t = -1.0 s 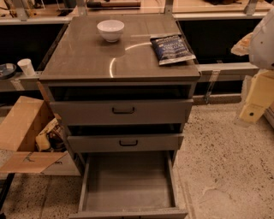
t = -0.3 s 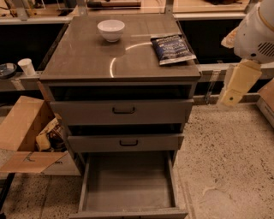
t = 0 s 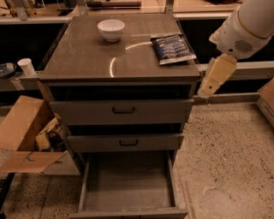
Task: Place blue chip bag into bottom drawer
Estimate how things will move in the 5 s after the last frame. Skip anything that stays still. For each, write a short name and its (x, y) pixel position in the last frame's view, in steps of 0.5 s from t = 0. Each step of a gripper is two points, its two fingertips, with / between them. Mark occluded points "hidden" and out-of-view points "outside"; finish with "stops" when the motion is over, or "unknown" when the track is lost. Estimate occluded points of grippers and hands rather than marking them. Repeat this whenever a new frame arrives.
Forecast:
blue chip bag: (172, 50) (172, 50) (172, 50) (172, 50) (172, 50) (172, 50) (172, 50) (172, 49) (172, 46) (170, 41) (169, 36)
robot gripper: (204, 96)/(200, 92) (192, 91)/(190, 87) (185, 87)/(184, 83) (177, 76)/(176, 72) (170, 65)/(170, 62) (165, 65)/(165, 61) (166, 66)/(166, 62) (170, 65)/(169, 61) (172, 61)/(172, 56) (173, 54)/(173, 49) (174, 46)/(175, 41)

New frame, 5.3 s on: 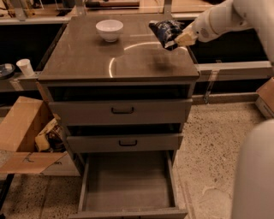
blue chip bag: (168, 33) (167, 36) (166, 39) (154, 61) (149, 81) (147, 101) (148, 122) (150, 144) (152, 155) (152, 176) (150, 189)
robot gripper: (175, 42)/(176, 36) (175, 44)/(177, 38) (175, 46)/(177, 40) (169, 67)/(171, 60) (166, 87)/(167, 79) (164, 105)/(164, 97) (164, 125)/(163, 118) (164, 147)/(163, 140) (165, 157)/(164, 150) (162, 179)/(162, 172) (158, 192)/(158, 186)

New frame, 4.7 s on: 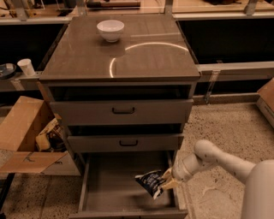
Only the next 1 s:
blue chip bag: (152, 183) (150, 191) (151, 195)
robot gripper: (161, 187)/(161, 180) (157, 194)/(158, 188) (156, 201)/(157, 195)

